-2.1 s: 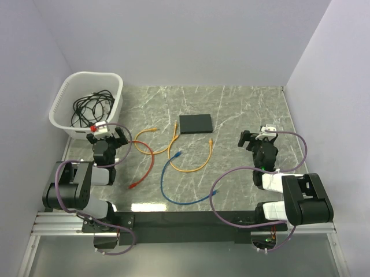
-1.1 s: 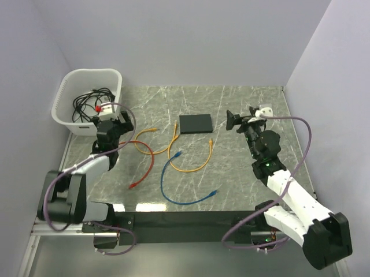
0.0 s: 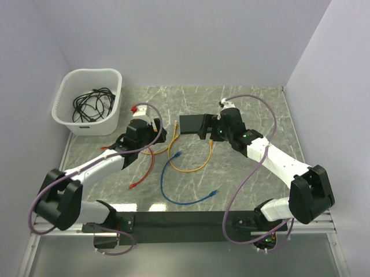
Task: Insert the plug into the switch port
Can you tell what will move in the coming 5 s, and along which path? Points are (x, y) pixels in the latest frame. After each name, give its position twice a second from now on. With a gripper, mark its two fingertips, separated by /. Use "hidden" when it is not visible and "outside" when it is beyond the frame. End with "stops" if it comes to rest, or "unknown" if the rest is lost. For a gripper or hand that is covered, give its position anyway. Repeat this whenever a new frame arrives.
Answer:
yellow ethernet cable: (188, 157) (188, 157) (188, 157) (188, 157) (188, 157) (186, 162) (181, 168) (176, 173) stops
robot's left gripper: (150, 133)/(165, 131) (156, 134)/(170, 133) (153, 137)/(166, 136) (152, 137)/(165, 136) (151, 138)/(164, 137) (157, 137)/(167, 136) (172, 134)/(180, 136) (180, 138)/(187, 140) (177, 133)/(184, 134) (179, 134)/(184, 135) (184, 135)/(186, 136)
robot's right gripper: (198, 133)/(215, 134) (201, 139)/(211, 140) (207, 140)/(213, 140) (209, 143)/(213, 143) (210, 143)/(212, 143) (200, 137)/(201, 136) (187, 142)/(188, 142) (185, 143)/(186, 142) stops

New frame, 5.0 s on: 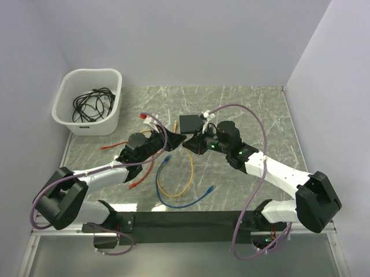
yellow ethernet cable: (176, 175) (175, 174) (174, 175) (173, 175) (173, 175) (173, 175) (173, 174) (183, 165) (197, 144) stops
blue ethernet cable: (177, 188) (177, 188) (176, 189) (176, 189) (176, 189) (176, 189) (176, 189) (176, 188) (184, 184) stops
robot's left gripper: (183, 135)/(186, 136) (186, 135)/(186, 135) (184, 136)/(185, 136) (184, 137)/(185, 137) (184, 137)/(185, 137) (184, 137)/(184, 137) (182, 136)/(184, 136) (172, 129)/(181, 126) (180, 124)/(188, 122) (177, 125)/(184, 122) (177, 128)/(184, 126)
robot's right gripper: (183, 144)/(184, 144) (184, 144)/(189, 142) (186, 143)/(193, 140) (183, 145)/(188, 143) (182, 146)/(186, 144) (182, 145)/(184, 144) (181, 145)/(183, 144) (204, 135)/(206, 135) (219, 124)/(221, 124) (217, 124)/(218, 124) (212, 125)/(213, 125)

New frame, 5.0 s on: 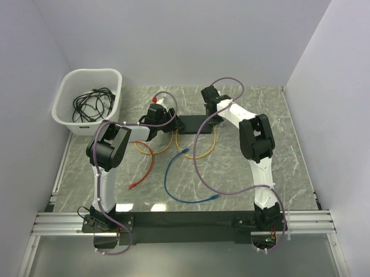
black network switch: (194, 125) (192, 132) (189, 139) (188, 139) (187, 139) (187, 138) (186, 138) (184, 139) stops
yellow ethernet cable: (196, 144) (199, 155) (195, 157) (199, 160) (197, 162) (196, 163) (189, 167) (180, 180) (178, 185) stops
blue ethernet cable: (184, 184) (184, 184) (186, 186) (187, 186) (198, 187) (194, 181) (181, 179) (177, 178) stops
robot's left gripper: (177, 127)/(184, 125) (178, 147)/(185, 145) (174, 151)/(182, 149) (174, 159)/(183, 159) (181, 159)/(182, 159) (177, 156)/(177, 156) (138, 151)/(155, 147) (159, 131)/(173, 129) (169, 133)/(181, 132) (171, 133)/(181, 133) (173, 134)/(183, 134)
robot's right gripper: (212, 125)/(213, 125) (208, 128)/(209, 128) (211, 132)/(213, 132) (218, 137)/(220, 137) (216, 140)/(218, 140) (216, 142)/(217, 141) (207, 144)/(208, 144) (193, 152)/(194, 152) (190, 160)/(191, 160) (189, 159)/(190, 159) (188, 157)/(189, 156)

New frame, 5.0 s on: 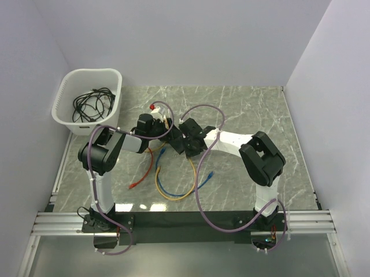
yellow ethernet cable: (177, 183) (176, 184) (176, 184) (180, 184) (181, 184) (181, 184) (181, 183) (179, 181) (182, 176) stops
robot's left gripper: (173, 134)/(183, 134) (175, 134)/(181, 134) (175, 135)/(179, 135) (175, 135)/(180, 136) (176, 135)/(180, 136) (177, 134)/(181, 136) (177, 134)/(181, 135) (177, 131)/(183, 132) (168, 130)/(177, 130) (158, 125)/(171, 123) (138, 127)/(152, 122)
robot's right gripper: (188, 157)/(189, 156) (186, 157)/(187, 157) (187, 157)/(188, 157) (189, 155)/(190, 154) (189, 155)/(190, 155) (188, 154)/(189, 153) (188, 153)/(190, 153) (187, 152)/(188, 151) (183, 147)/(186, 146) (181, 143)/(188, 141) (162, 152)/(170, 149)

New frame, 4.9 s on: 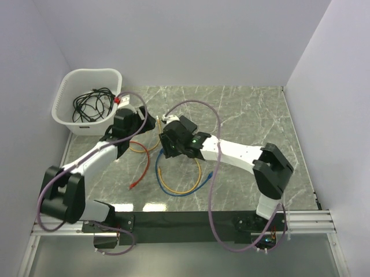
blue ethernet cable: (177, 178) (177, 178) (177, 178) (193, 176) (190, 174) (190, 171) (192, 168) (192, 170) (194, 168) (203, 165) (216, 163)
robot's left gripper: (140, 124)/(154, 120) (132, 130)/(147, 126) (127, 133)/(142, 128) (129, 133)/(143, 129) (147, 129)/(155, 130) (158, 140)/(160, 145) (167, 146)/(168, 151) (162, 141)/(164, 147) (163, 141)/(166, 146) (161, 138)/(165, 141) (144, 129)/(158, 129)
robot's right gripper: (164, 152)/(172, 149) (159, 155)/(167, 152) (159, 153)/(166, 151) (166, 156)/(166, 156) (160, 157)/(160, 157) (170, 154)/(170, 154) (172, 154)/(172, 154) (175, 156)/(175, 156) (174, 153)/(174, 153) (179, 151)/(179, 151) (191, 146)/(192, 146)

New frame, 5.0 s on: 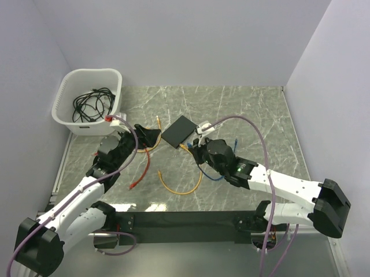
black network switch: (179, 132) (179, 132) (179, 132) (179, 132) (176, 135) (174, 139) (175, 143) (177, 148) stops
yellow ethernet cable: (183, 176) (183, 176) (183, 176) (183, 176) (175, 179) (169, 183) (167, 187) (167, 193) (168, 194) (170, 195) (172, 195)
blue ethernet cable: (214, 164) (236, 154) (233, 150) (226, 144) (221, 147) (225, 154) (226, 162) (226, 166) stops
robot's left gripper: (145, 130)/(159, 129) (141, 123)/(158, 121) (158, 114)/(171, 114) (167, 125)/(178, 125) (171, 126)/(181, 125) (173, 129)/(182, 129) (176, 133)/(185, 133) (177, 139)/(186, 139) stops
robot's right gripper: (191, 147)/(191, 147) (216, 129)/(217, 129) (207, 124)/(207, 124) (199, 122)/(200, 122) (196, 128)/(196, 128) (201, 140)/(201, 140) (197, 152)/(197, 152) (199, 158)/(199, 158) stops

